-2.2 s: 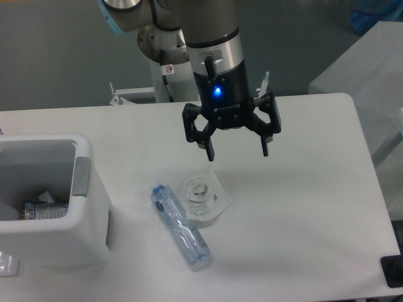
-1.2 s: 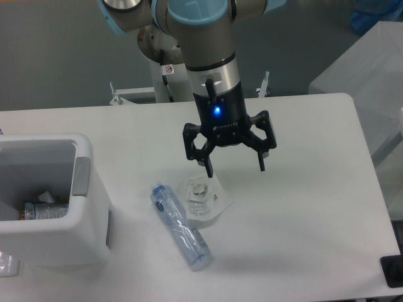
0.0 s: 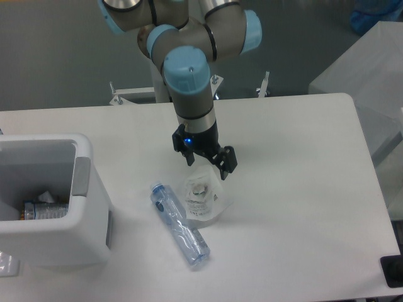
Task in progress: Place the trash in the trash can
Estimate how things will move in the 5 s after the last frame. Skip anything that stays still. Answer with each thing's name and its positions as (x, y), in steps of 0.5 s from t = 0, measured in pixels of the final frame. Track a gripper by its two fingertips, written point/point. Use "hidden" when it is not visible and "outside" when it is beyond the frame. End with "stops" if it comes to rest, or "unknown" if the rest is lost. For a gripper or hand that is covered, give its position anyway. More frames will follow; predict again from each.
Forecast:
crumpled white plastic wrapper: (205, 197) (205, 197) (205, 197) (205, 197) (206, 197) (210, 174) (175, 167) (139, 161) (105, 158) (73, 172) (41, 185)
gripper: (222, 175)/(192, 162) (219, 196)/(195, 176) (214, 202)/(193, 182) (207, 198)/(198, 189) (202, 191)/(201, 191) (207, 158)/(207, 158) (196, 152)/(195, 152) (168, 148)/(167, 147) (103, 141)/(99, 140) (37, 138)/(33, 136) (25, 159)/(17, 155)

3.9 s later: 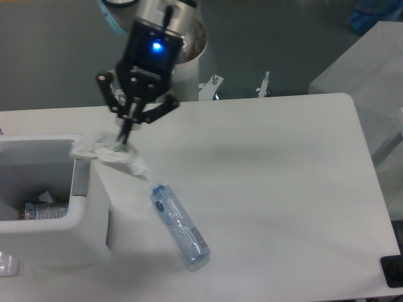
crumpled white plastic wrapper: (112, 155) (80, 169) (48, 182) (41, 199) (47, 208) stops
gripper: (120, 141)/(118, 140) (49, 139)/(45, 137) (25, 155)/(18, 152) (44, 173)/(1, 151) (157, 200)/(109, 192) (222, 222)/(184, 227) (237, 238)/(205, 253) (228, 247)/(197, 262) (218, 250)/(187, 264) (215, 251)/(184, 264) (215, 251)/(183, 265)

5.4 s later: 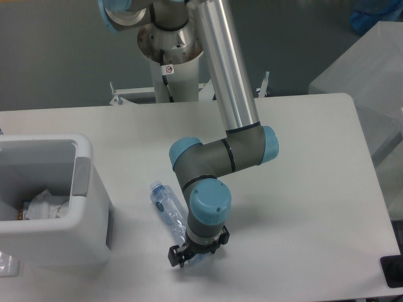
clear blue plastic bottle: (178, 224) (178, 223) (177, 222) (176, 221) (185, 222) (201, 220) (206, 206) (144, 174) (93, 181) (43, 188) (21, 195)
gripper: (211, 252)/(182, 264) (208, 252)/(183, 263) (202, 253)/(181, 262) (202, 253)/(181, 262) (208, 254)/(185, 263) (234, 251)/(206, 261) (241, 230)/(203, 239) (170, 199)/(125, 202) (68, 200)/(18, 197) (34, 215)/outside (31, 226)/outside

